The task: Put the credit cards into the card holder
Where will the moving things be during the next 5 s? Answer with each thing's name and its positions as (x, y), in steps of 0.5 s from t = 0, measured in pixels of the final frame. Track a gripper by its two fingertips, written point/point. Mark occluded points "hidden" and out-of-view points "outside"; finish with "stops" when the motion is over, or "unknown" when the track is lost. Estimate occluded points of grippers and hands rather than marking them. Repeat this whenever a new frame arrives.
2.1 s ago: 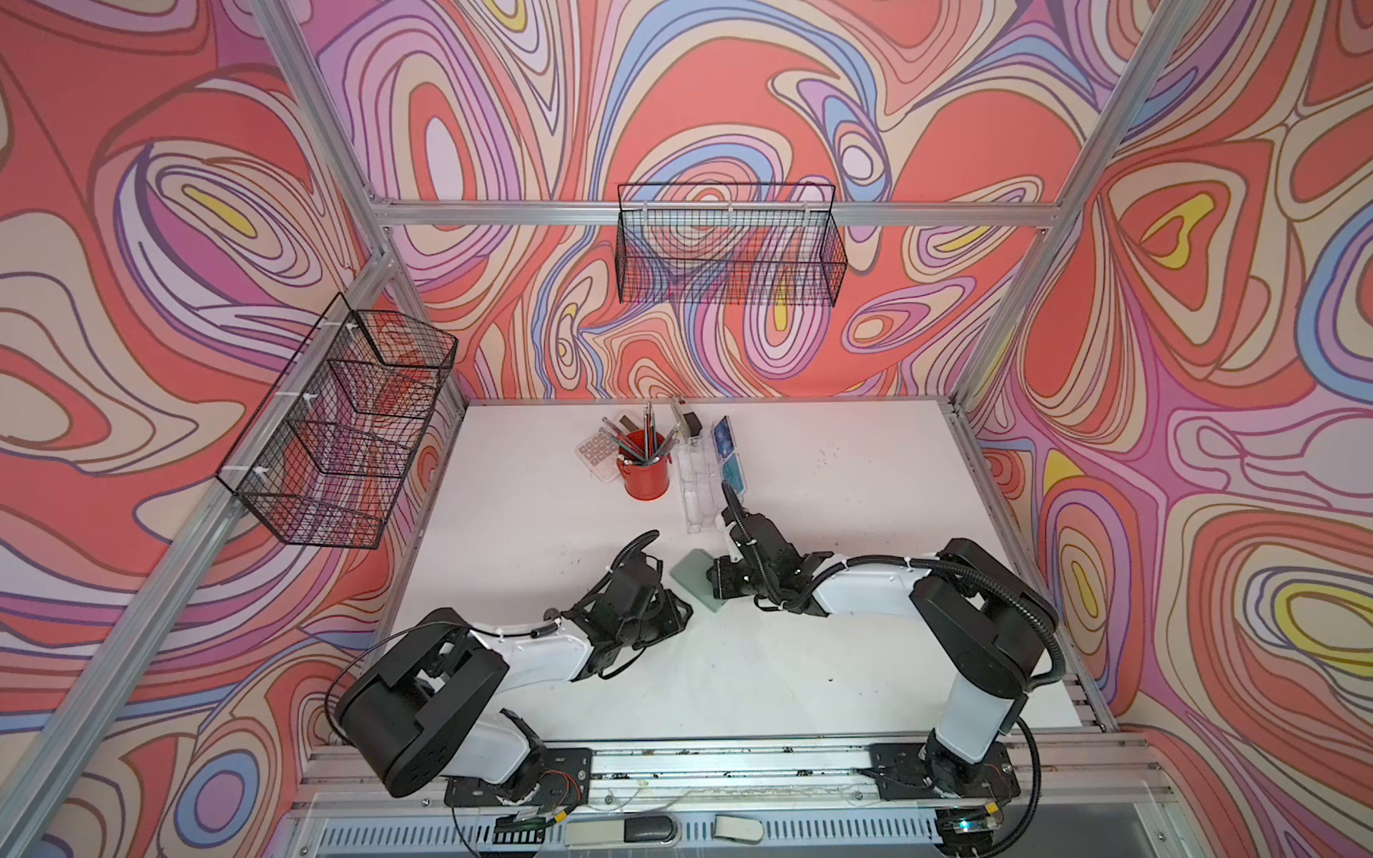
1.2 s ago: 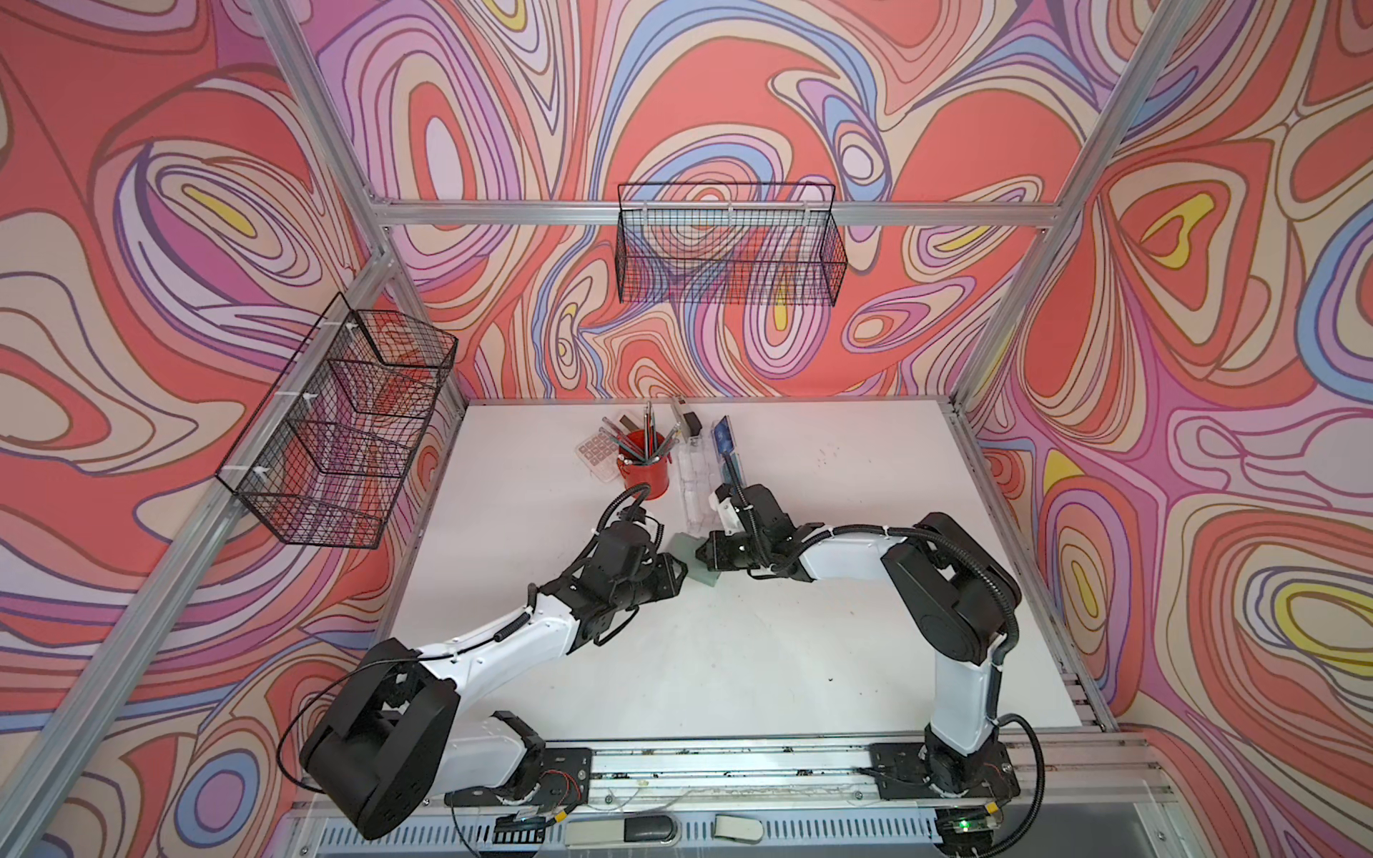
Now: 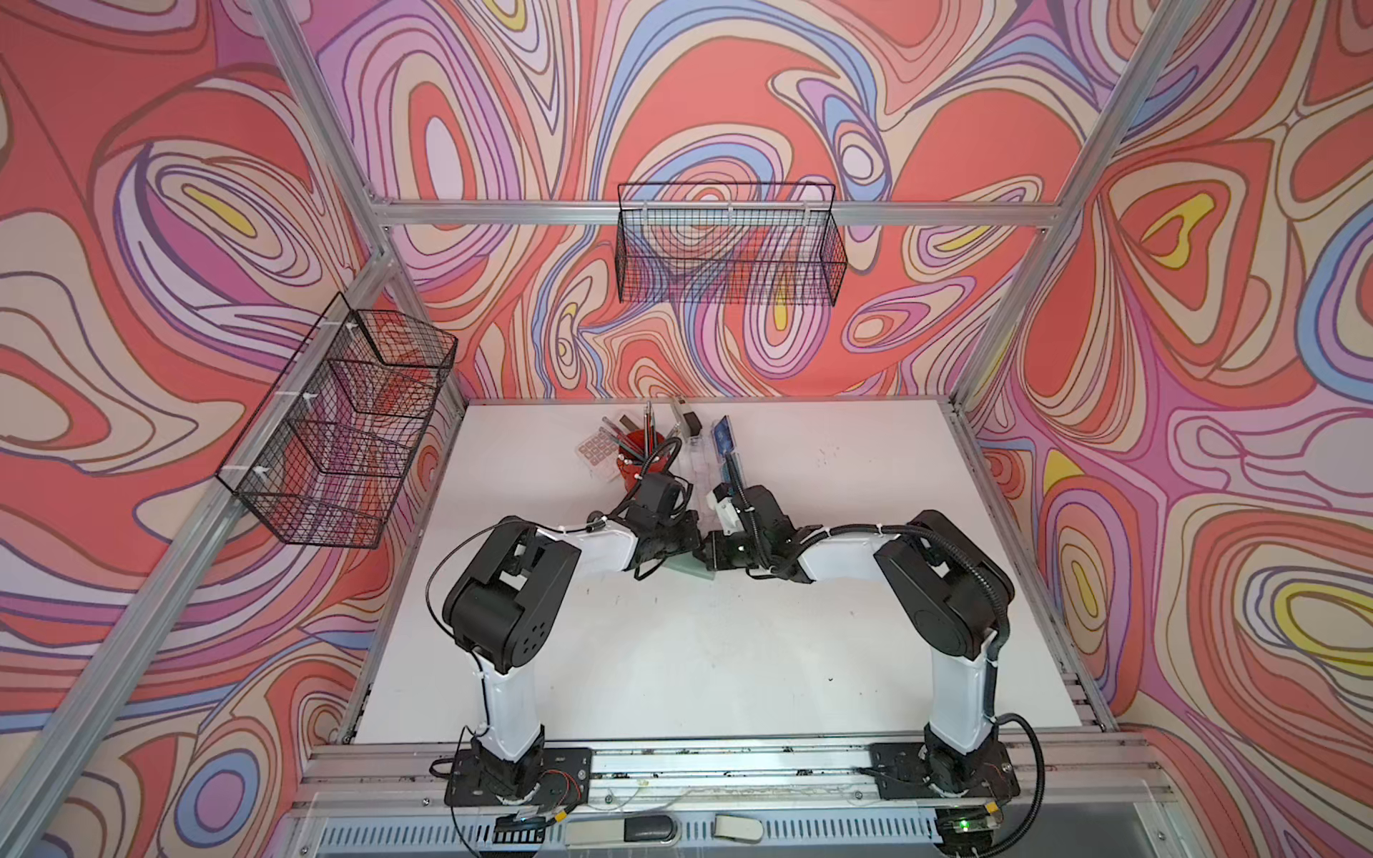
robot's left gripper: (698, 535)/(700, 535) (693, 536)/(693, 535) (689, 540)/(689, 540) (671, 562)/(678, 561) (654, 598)/(663, 595) (648, 608)/(662, 603) (665, 619)/(677, 614) (661, 616)/(674, 610) (626, 605)/(640, 598) (624, 599)/(638, 592) (631, 589)/(645, 584)
robot's right gripper: (696, 556)/(696, 556) (698, 558)/(704, 557) (717, 565)/(723, 565) (717, 538)/(732, 533) (703, 583)/(714, 571) (754, 542)/(769, 537) (746, 557)/(758, 554) (730, 576)/(741, 574) (697, 618)/(707, 616) (671, 605)/(684, 602) (668, 556)/(684, 552)

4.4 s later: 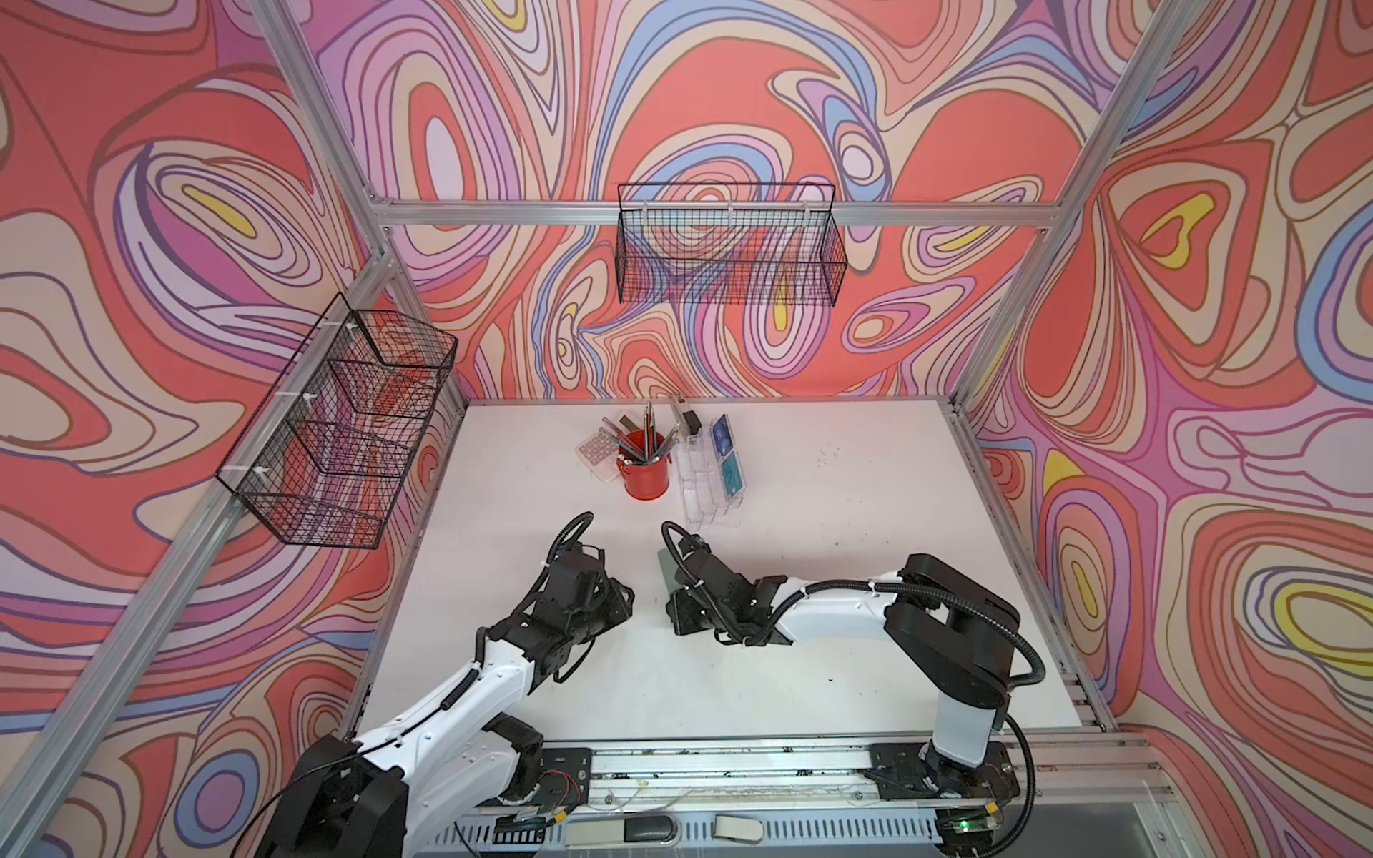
robot's left gripper: (619, 601)/(632, 593) (635, 589)/(649, 583) (601, 588)/(624, 578) (609, 595)/(630, 586) (612, 595)/(632, 586) (613, 593)/(632, 584) (617, 595)/(636, 587) (619, 595)/(637, 588) (624, 598)/(643, 590) (635, 596)/(650, 590) (653, 581)/(666, 577)
robot's right gripper: (667, 609)/(677, 607) (667, 554)/(684, 550) (688, 570)/(702, 565) (684, 571)/(698, 566) (689, 565)/(695, 562) (698, 560)/(698, 560) (707, 556)/(711, 555) (713, 551)/(717, 550) (708, 547)/(708, 547) (702, 554)/(702, 554) (693, 554)/(693, 554)

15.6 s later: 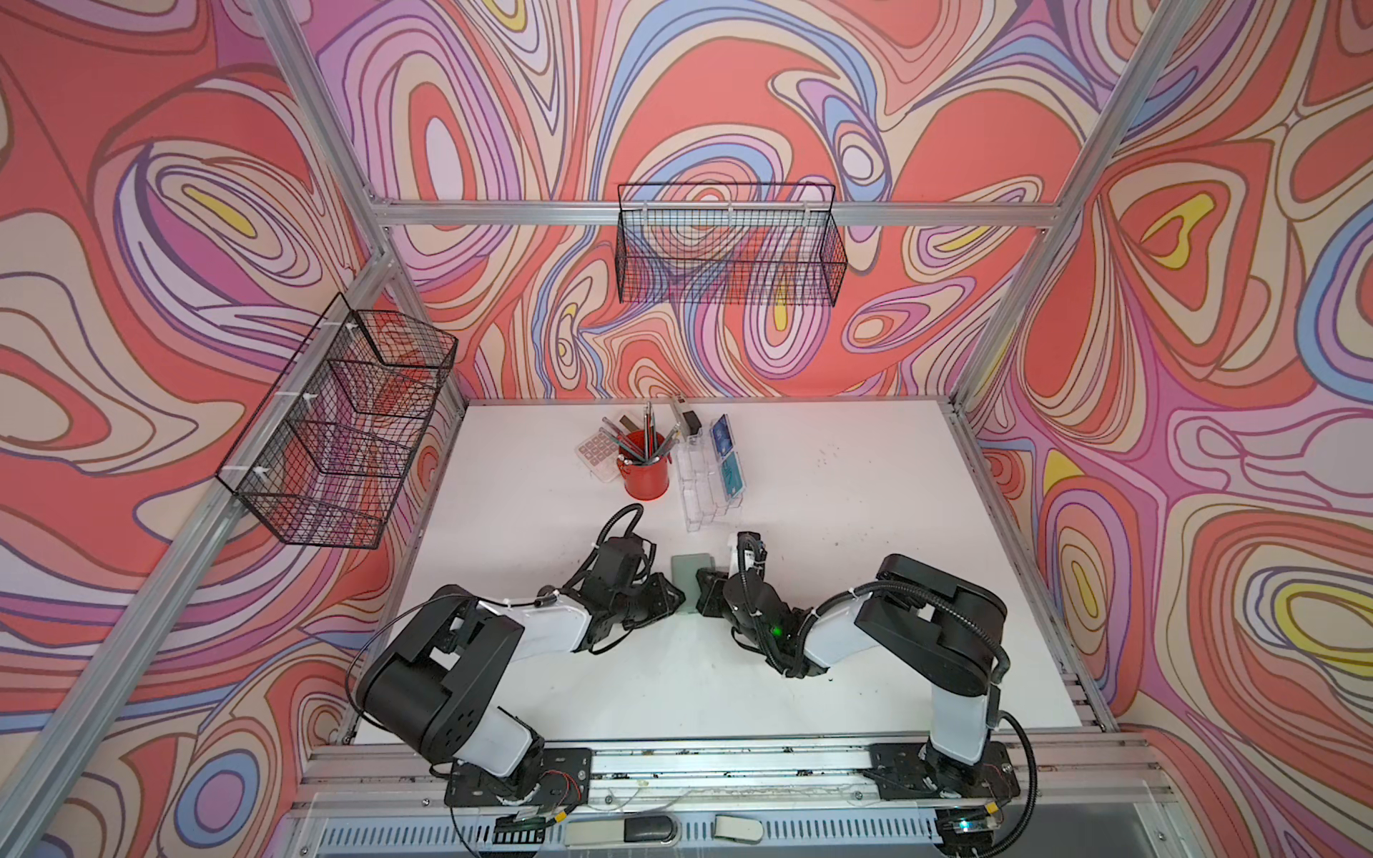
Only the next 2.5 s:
robot's left gripper: (677, 602)/(684, 599) (677, 602)/(684, 599) (677, 602)/(684, 598) (642, 575)/(664, 563) (548, 518)/(593, 505) (507, 526)/(560, 519)
robot's right gripper: (699, 576)/(699, 576) (700, 578)/(700, 578) (697, 579)/(697, 579) (668, 571)/(691, 569) (869, 429)/(921, 452) (884, 500)/(935, 511)

